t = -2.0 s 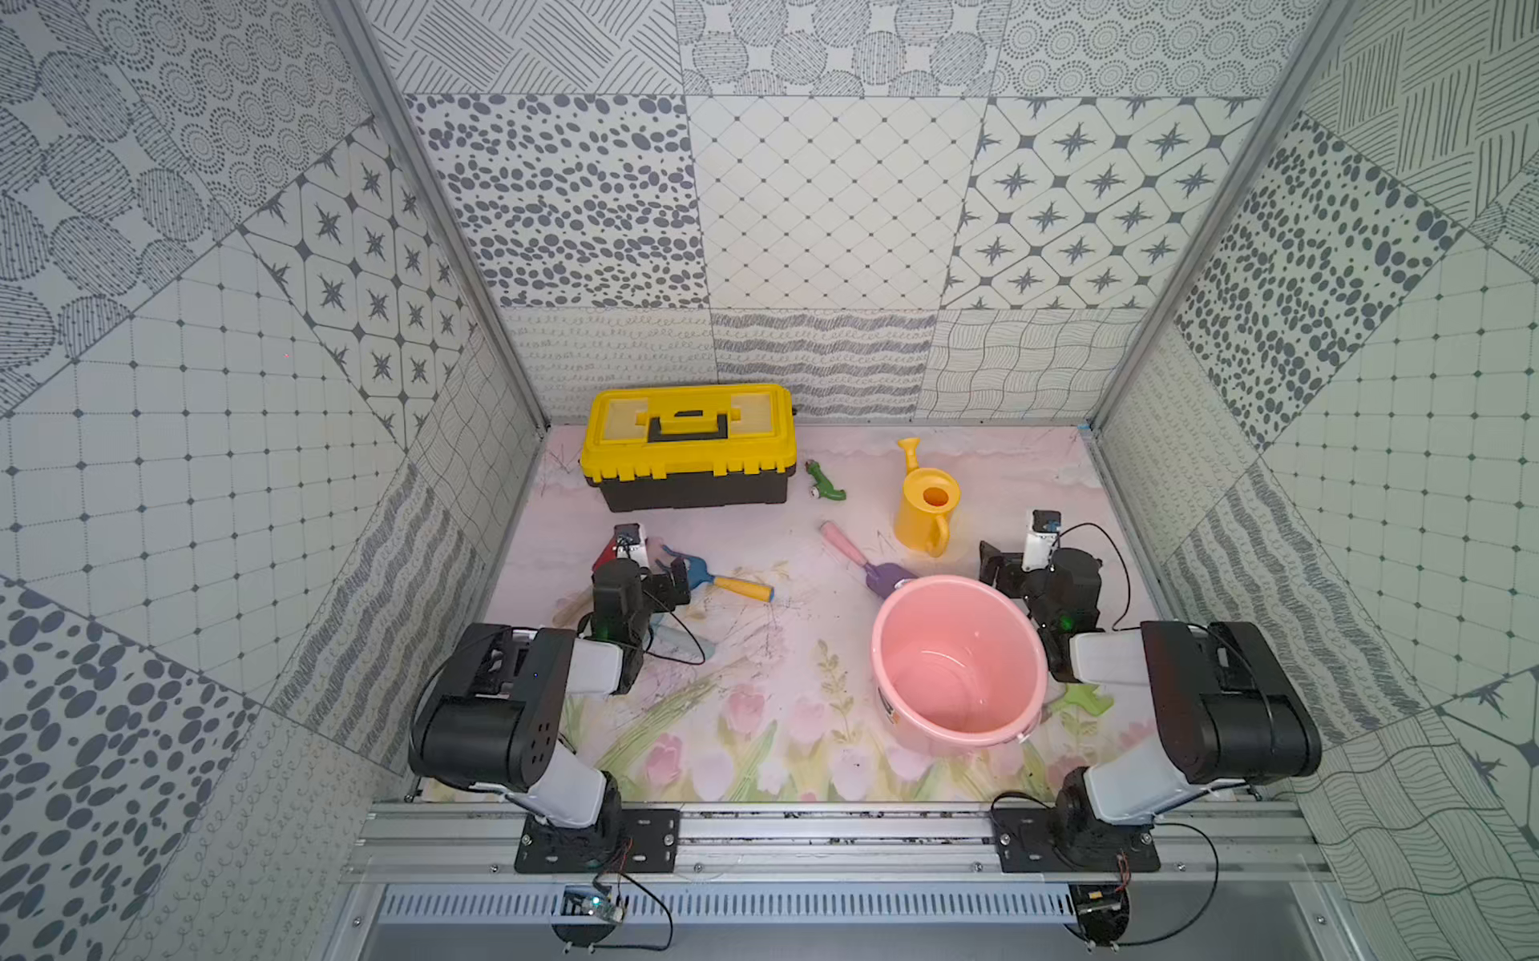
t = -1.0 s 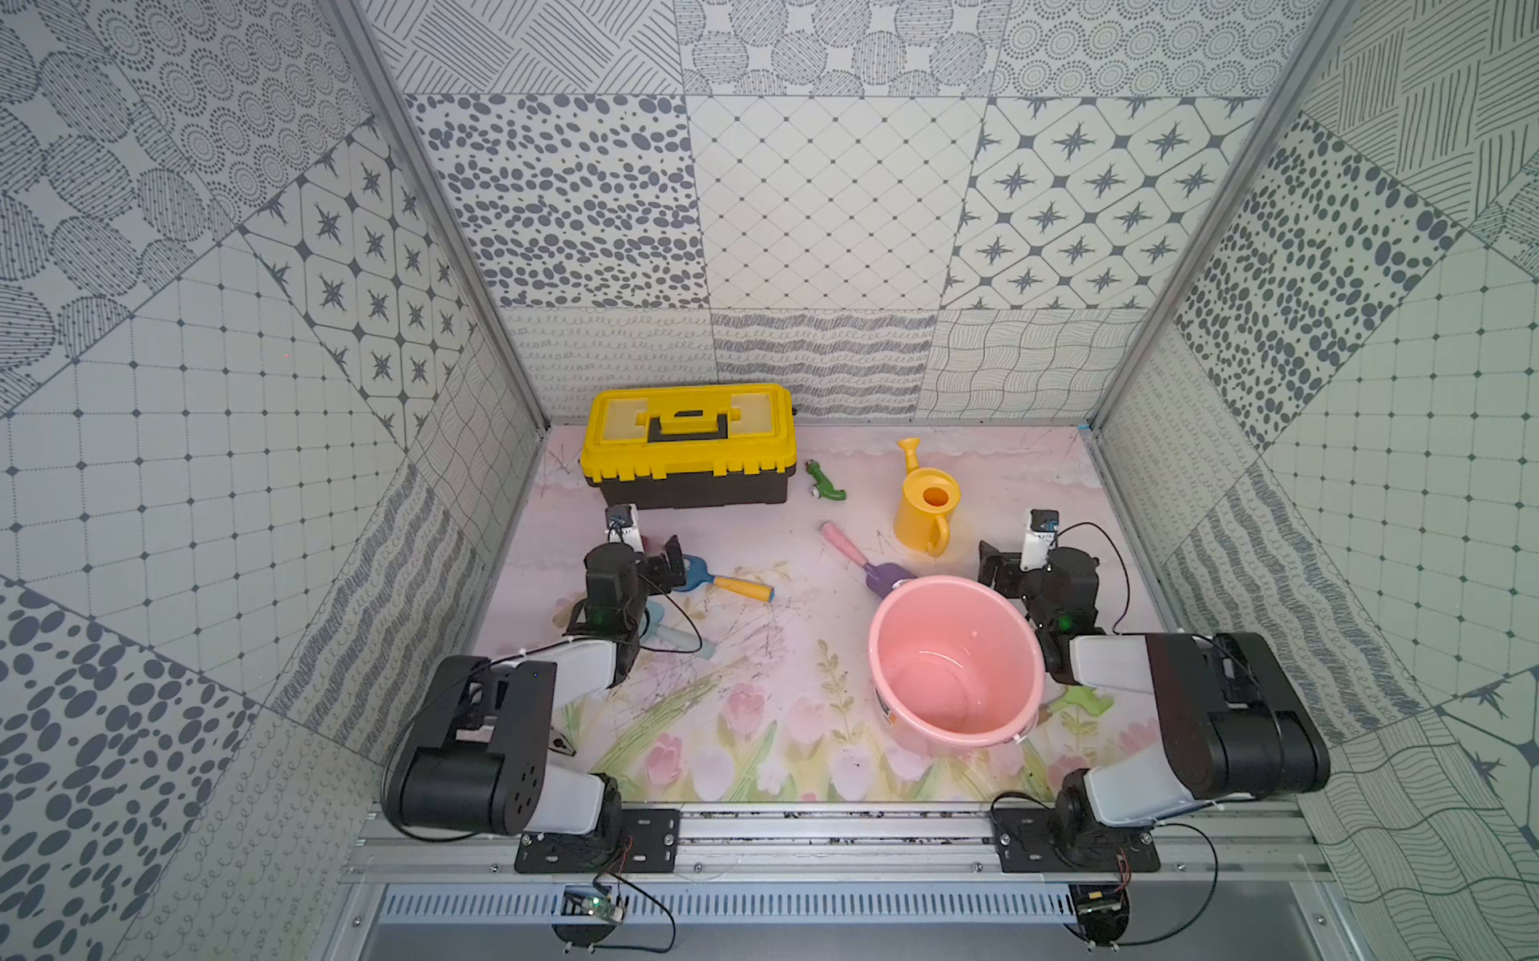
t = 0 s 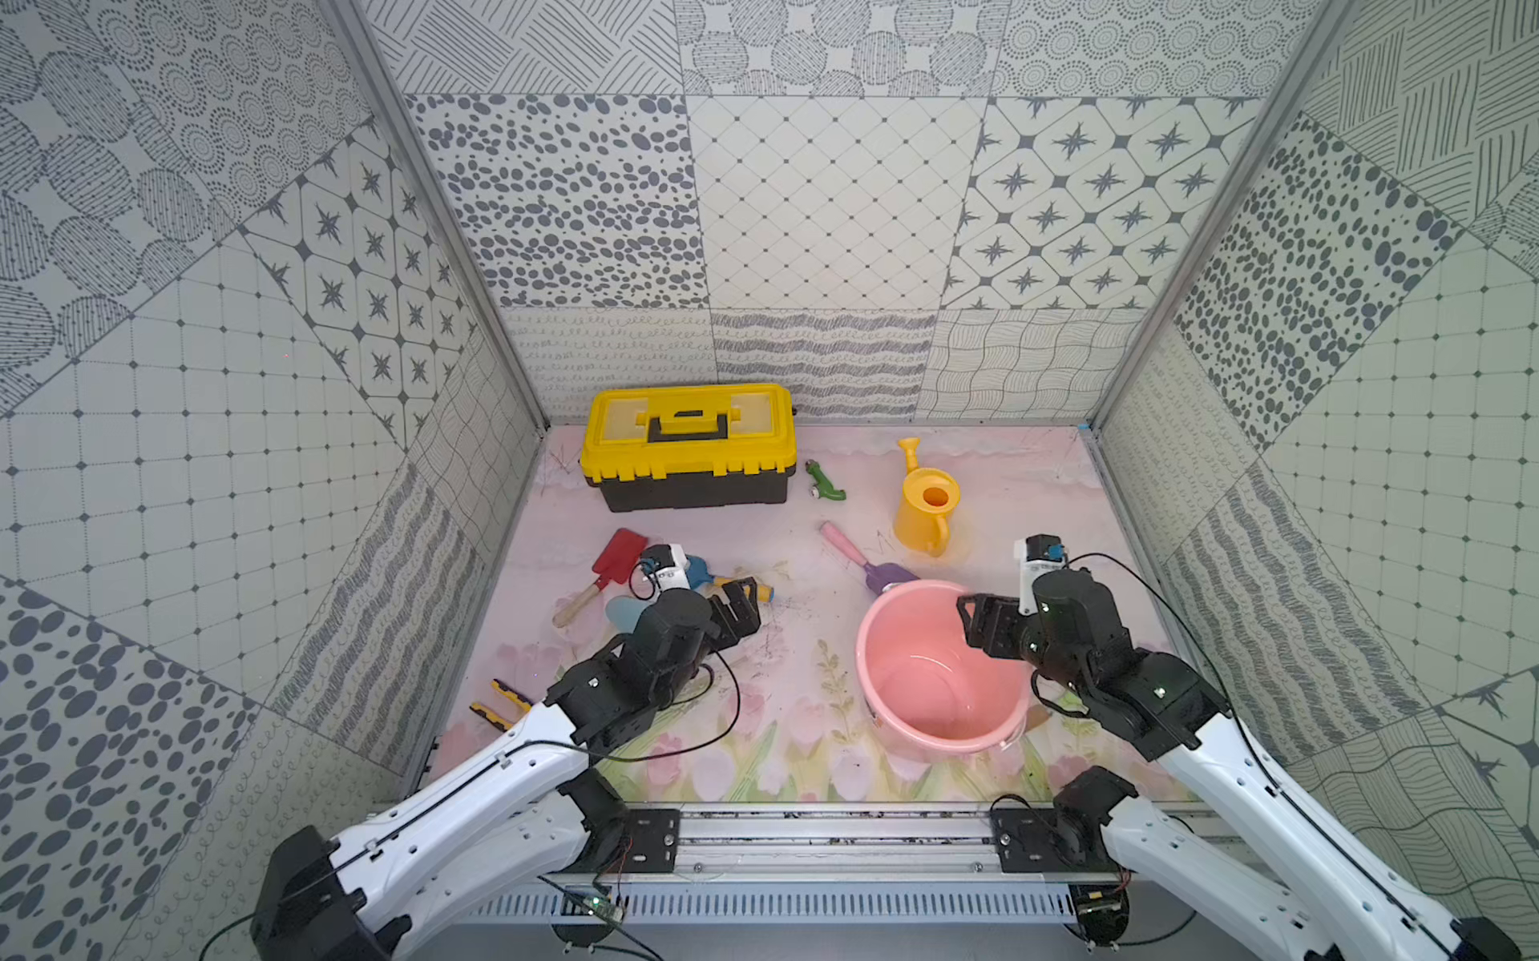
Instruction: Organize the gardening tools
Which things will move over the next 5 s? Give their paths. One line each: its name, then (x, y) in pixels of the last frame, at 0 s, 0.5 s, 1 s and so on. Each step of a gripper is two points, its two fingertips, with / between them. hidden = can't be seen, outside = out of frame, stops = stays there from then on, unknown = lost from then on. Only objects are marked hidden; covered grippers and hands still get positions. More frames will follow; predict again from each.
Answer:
pink bucket: (943, 668) (916, 675) (851, 603) (818, 541) (796, 521) stops
yellow watering can: (926, 505) (926, 505) (926, 505) (926, 505) (926, 505) (926, 505) (925, 503) (924, 498) (908, 488) (895, 519) (897, 557)
purple shovel with pink handle: (868, 562) (868, 562) hidden (868, 562) (868, 562) (868, 562) (868, 562) (868, 562) (868, 562) (868, 569) (861, 593)
robot's left gripper: (702, 598)/(753, 578) (698, 620)/(750, 605) stops
robot's right gripper: (961, 599)/(1007, 605) (962, 644)/(985, 644) (910, 577)/(922, 577) (871, 518)/(882, 519) (850, 498)/(863, 499) (864, 481)/(906, 486) (914, 513)/(954, 518) (927, 523)/(943, 525) (909, 510)/(919, 512) (892, 550)/(903, 551) (899, 602)/(910, 603)

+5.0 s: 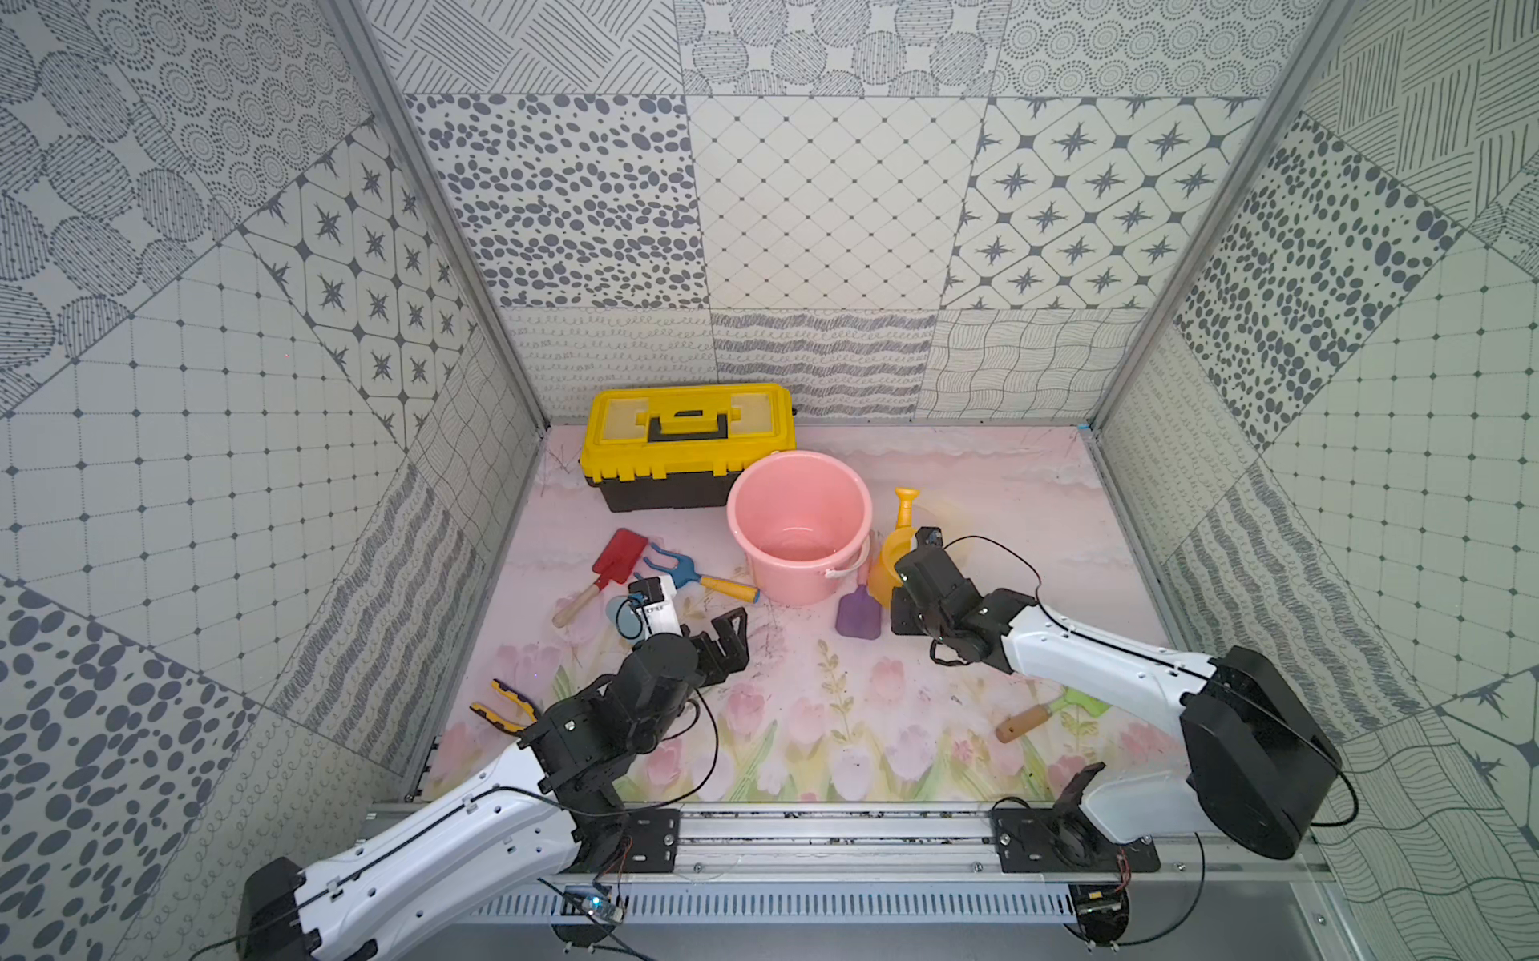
yellow watering can: (897, 557) (890, 608) (935, 543) (907, 495) (895, 545) (907, 533) stops
purple shovel with pink handle: (861, 593) (832, 613) (832, 613) (832, 613) (827, 625) stops
robot's right gripper: (899, 602)/(910, 603) (896, 655)/(908, 654) (936, 585)/(948, 586) (903, 535)/(914, 535) (901, 589)/(913, 587) (909, 573)/(920, 573) (894, 567)/(945, 566) (852, 631)/(906, 608) (829, 658)/(873, 621) (830, 647)/(873, 612) (828, 620)/(874, 588)

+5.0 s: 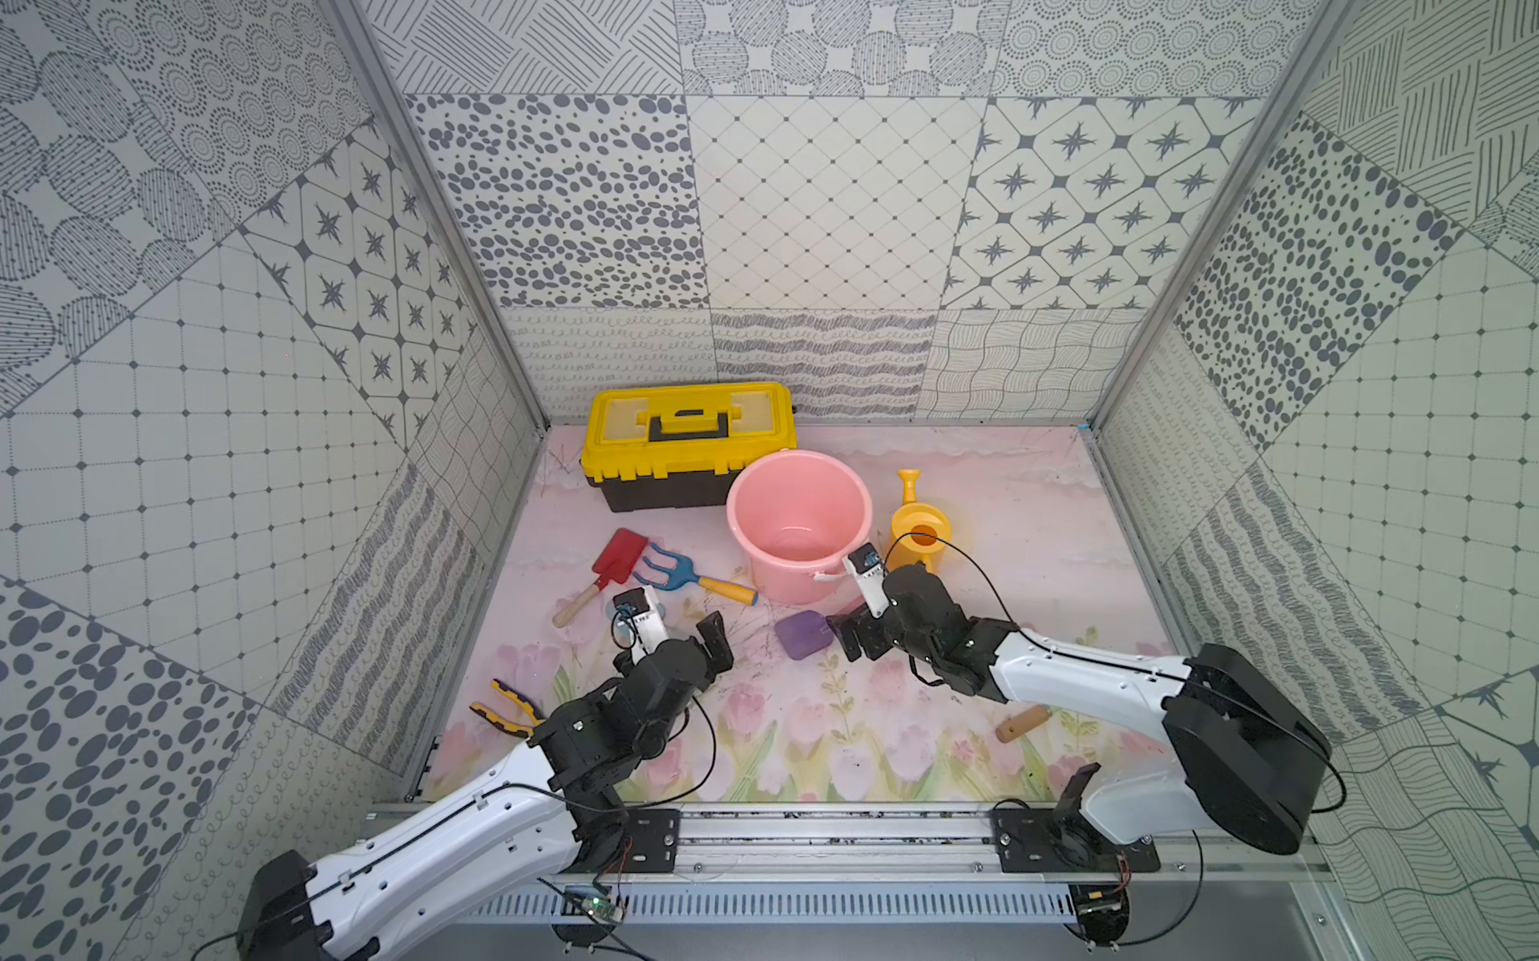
light blue trowel: (657, 627) (657, 627) (659, 623) (666, 604) (670, 584) (731, 563) (765, 558) (801, 525) (831, 467) (807, 509) (803, 524)
robot's left gripper: (665, 635)/(720, 614) (681, 648)/(721, 626) (690, 650)/(716, 626) (695, 647)/(705, 635) (679, 623)/(690, 613) (729, 623)/(742, 623) (748, 630)/(760, 635) (722, 619)/(767, 636) (708, 619)/(753, 630) (705, 620)/(752, 626) (685, 625)/(737, 618)
robot's right gripper: (828, 620)/(874, 588) (841, 616)/(891, 589) (844, 614)/(894, 588) (851, 616)/(900, 591) (852, 602)/(897, 578) (777, 538)/(808, 522) (751, 538)/(754, 536) (784, 510)/(789, 507) (827, 430)/(834, 427) (784, 484)/(810, 463) (827, 472)/(874, 450)

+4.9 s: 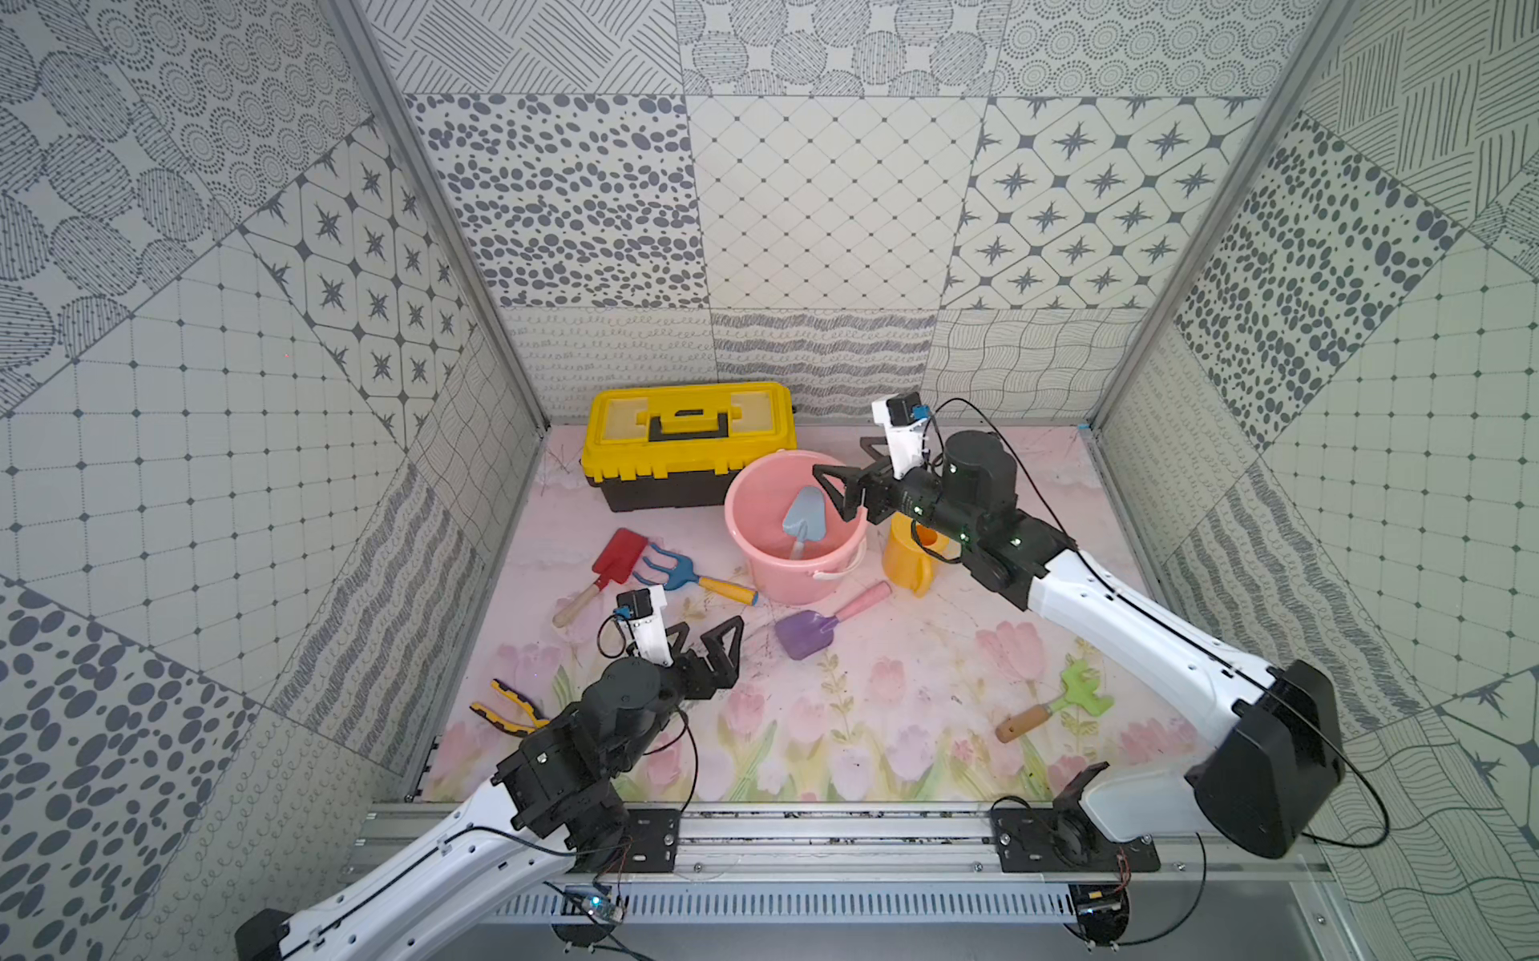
blue hand rake with yellow handle: (697, 577) (697, 577) (697, 580) (696, 581) (677, 602) (666, 615) (669, 621) (667, 619) (672, 605) (695, 603) (710, 596)
robot's left gripper: (689, 624)/(739, 620) (672, 636)/(718, 604) (702, 608)/(721, 582) (718, 594)/(731, 571) (691, 613)/(698, 596) (676, 636)/(691, 611) (691, 623)/(698, 614) (678, 642)/(687, 633) (686, 637)/(696, 631) (705, 632)/(715, 629) (711, 634)/(724, 630)
robot's right gripper: (814, 470)/(860, 444) (896, 542)/(946, 531) (902, 559)/(949, 551) (907, 557)/(952, 550) (919, 554)/(964, 547) (920, 554)/(965, 547) (919, 555)/(963, 548) (843, 587)/(889, 561) (727, 528)/(761, 505) (694, 553)/(708, 545) (688, 552)/(691, 550)

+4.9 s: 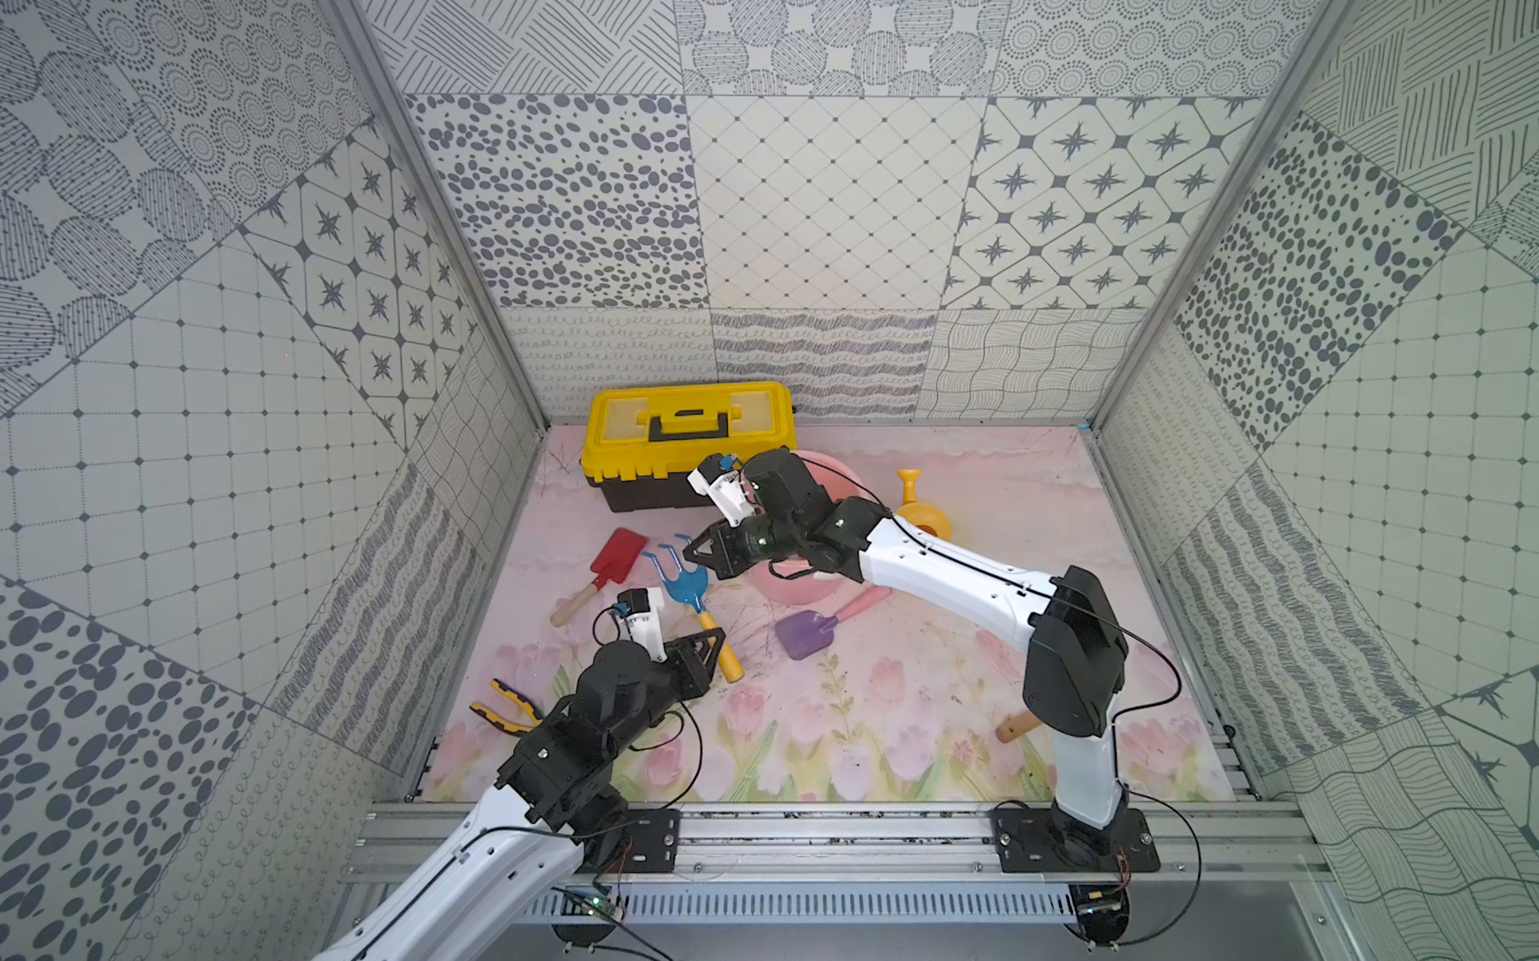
blue hand rake with yellow handle: (700, 603) (753, 569) (815, 466) (806, 498) (798, 521) stops
robot's left gripper: (713, 634)/(722, 631) (701, 632)/(736, 625) (701, 635)/(742, 625) (702, 636)/(744, 626) (702, 638)/(744, 627) (685, 630)/(734, 609) (643, 578)/(683, 536) (570, 594)/(600, 545) (554, 584)/(586, 537) (557, 555)/(590, 511) (573, 593)/(601, 545)
robot's right gripper: (687, 553)/(689, 551) (747, 514)/(750, 513) (831, 419)/(835, 419) (817, 442)/(835, 439) (850, 465)/(893, 463) (911, 542)/(956, 545) (891, 570)/(932, 572) stops

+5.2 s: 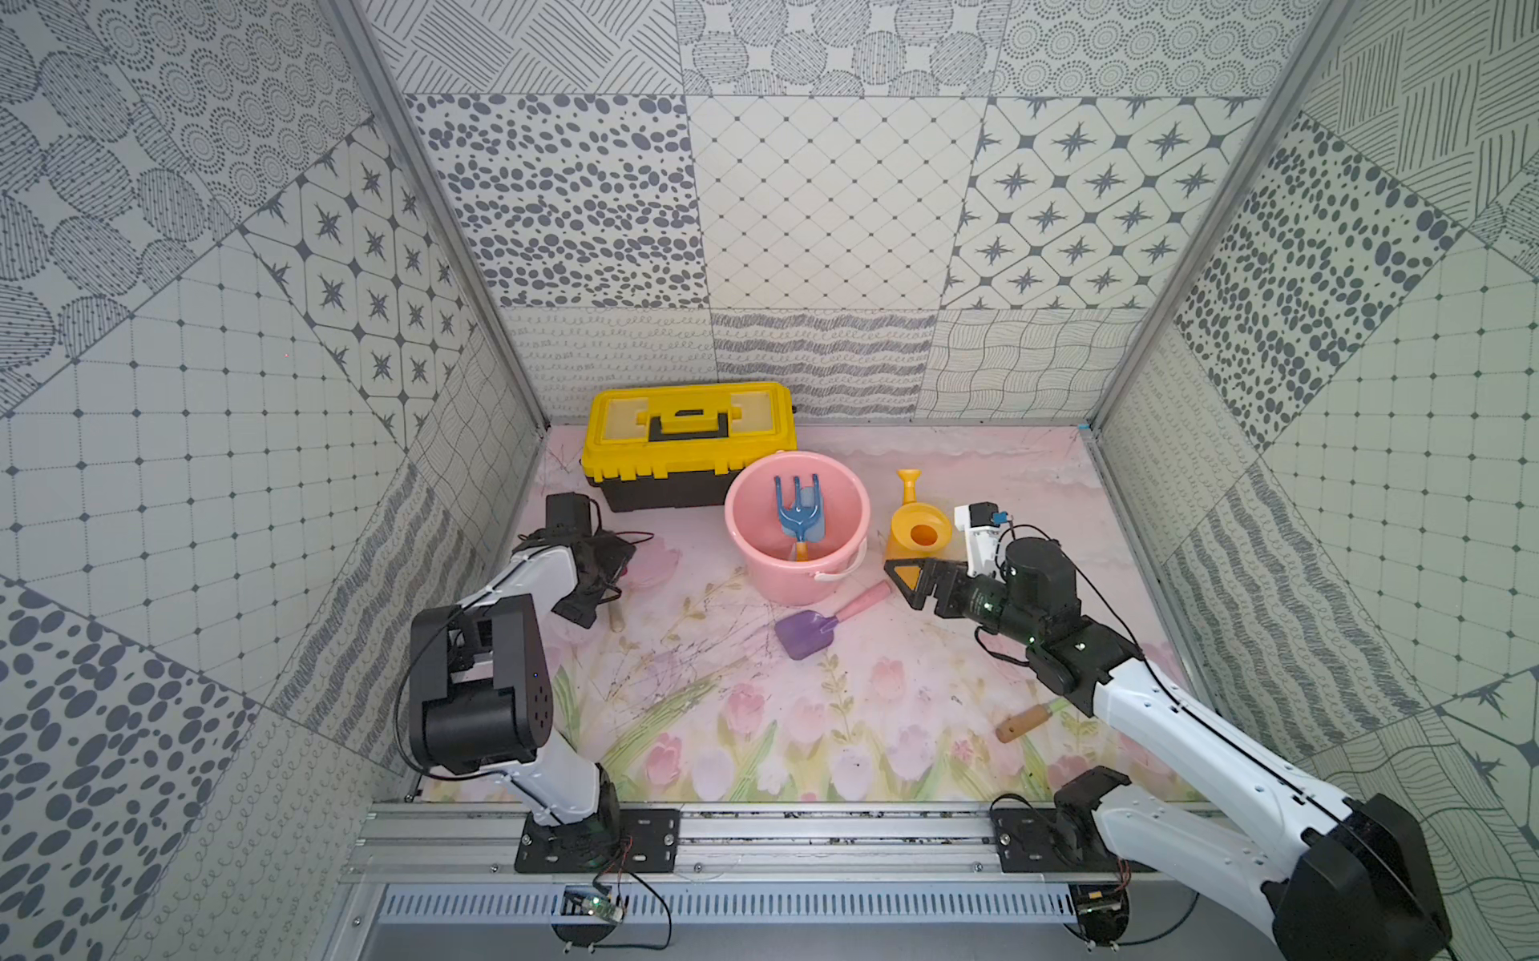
red shovel with wooden handle: (584, 572) (589, 579) (605, 574) (646, 560) (714, 546) (733, 545) (758, 529) (815, 473) (811, 481) (806, 510) (813, 517)
robot's left gripper: (589, 602)/(618, 554) (616, 620)/(641, 584) (629, 617)/(637, 606) (666, 616)/(677, 606) (721, 616)/(733, 614) (733, 619)/(745, 621) (729, 617)/(764, 624) stops
robot's right gripper: (886, 566)/(924, 569) (892, 562)/(930, 565) (901, 560)/(940, 564) (898, 563)/(935, 561) (801, 559)/(827, 544) (734, 529)/(745, 523) (747, 527)/(751, 525) (831, 443)/(836, 440) (828, 434)/(833, 432) (792, 474)/(819, 456) (834, 508)/(866, 487)

